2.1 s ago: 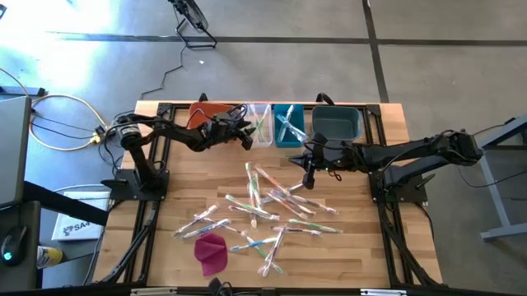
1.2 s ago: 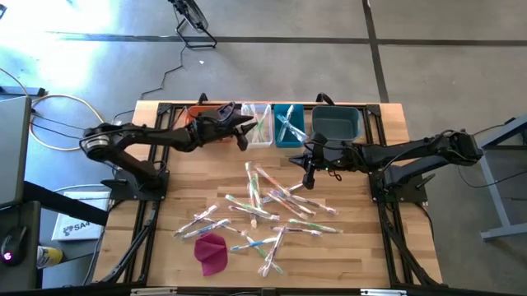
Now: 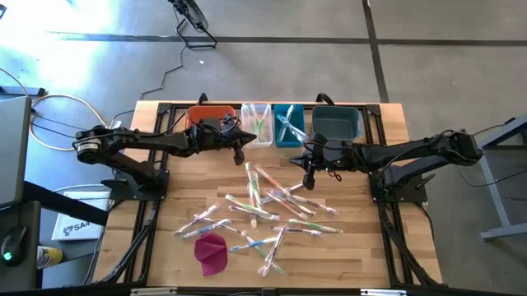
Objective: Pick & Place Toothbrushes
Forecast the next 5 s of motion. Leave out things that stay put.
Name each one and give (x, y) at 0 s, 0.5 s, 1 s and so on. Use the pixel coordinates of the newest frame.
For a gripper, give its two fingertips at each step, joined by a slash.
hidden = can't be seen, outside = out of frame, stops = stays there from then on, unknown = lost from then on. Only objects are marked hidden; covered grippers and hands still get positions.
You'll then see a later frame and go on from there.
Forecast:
robot's left gripper: (257, 137)/(257, 138) (258, 142)/(258, 142) (259, 144)/(259, 144) (249, 145)/(249, 145) (245, 145)/(245, 145) stops

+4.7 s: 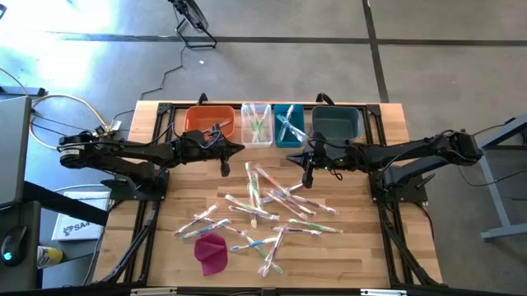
wrapped dark toothbrush: (315, 205) (315, 205) (315, 205) (315, 205) (315, 205) (315, 205) (315, 205) (315, 205) (314, 204) (314, 199) (318, 178)
robot's right gripper: (287, 157)/(287, 157) (287, 161)/(287, 161) (292, 168)/(292, 168) (296, 173)/(296, 173) (305, 193)/(305, 193) (317, 200)/(319, 196) (322, 209)/(325, 201) (323, 208)/(325, 204) (325, 205)/(325, 205) (326, 202)/(326, 202) (330, 182)/(330, 182)

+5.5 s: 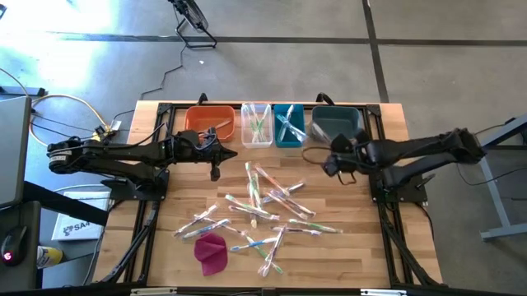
wrapped dark toothbrush: (329, 138) (329, 121) (331, 122) hidden hidden hidden hidden hidden hidden (334, 127) (334, 127)
robot's right gripper: (334, 146)/(334, 145) (335, 129)/(335, 128) (343, 131)/(343, 131) (348, 127)/(348, 127) (345, 125)/(345, 125) (342, 130)/(344, 125) (342, 132)/(344, 128) (338, 133)/(338, 133) (319, 161)/(319, 161) (291, 178)/(291, 178) (290, 181)/(290, 181)

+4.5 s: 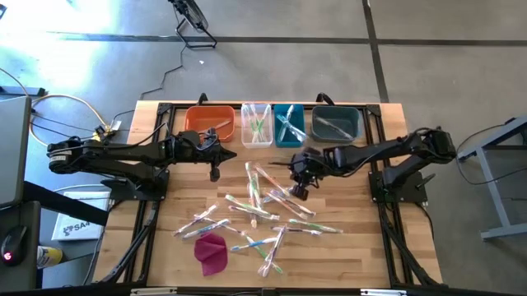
robot's left gripper: (237, 155)/(237, 155) (237, 155)/(237, 155) (237, 155)/(237, 155) (239, 154)/(239, 154) (252, 159)/(252, 159) (260, 159)/(260, 159) (265, 165)/(265, 165) (267, 165)/(265, 171) (265, 165)/(264, 172) (269, 171)/(267, 177) (267, 172)/(265, 179)
robot's right gripper: (291, 178)/(291, 178) (290, 181)/(290, 181) (293, 173)/(293, 173) (304, 172)/(304, 172) (306, 172)/(306, 172) stops

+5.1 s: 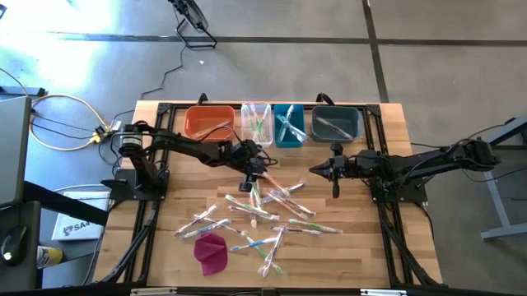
wrapped orange toothbrush: (273, 181) (272, 181) (272, 181) (272, 179) (275, 176) (275, 169) (260, 156) (237, 142) (214, 129) (210, 124) (211, 124)
robot's left gripper: (267, 172)/(265, 179) (268, 175)/(267, 181) (266, 173)/(265, 179) (266, 174)/(265, 178) (268, 177)/(268, 177) (270, 170)/(270, 170) (250, 150)/(250, 150) (222, 135)/(222, 135) (204, 134)/(204, 134) (201, 129)/(201, 129) (200, 124)/(200, 124)

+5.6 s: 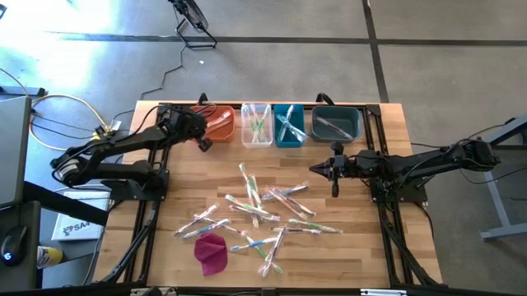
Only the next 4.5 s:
robot's left gripper: (207, 127)/(207, 127) (207, 127)/(207, 127) (207, 125)/(210, 129) (218, 135)/(218, 135) (229, 155)/(229, 155) (236, 165)/(236, 165) (241, 166)/(241, 166) (244, 168)/(244, 169) (245, 168)/(245, 171) (245, 167)/(243, 176)

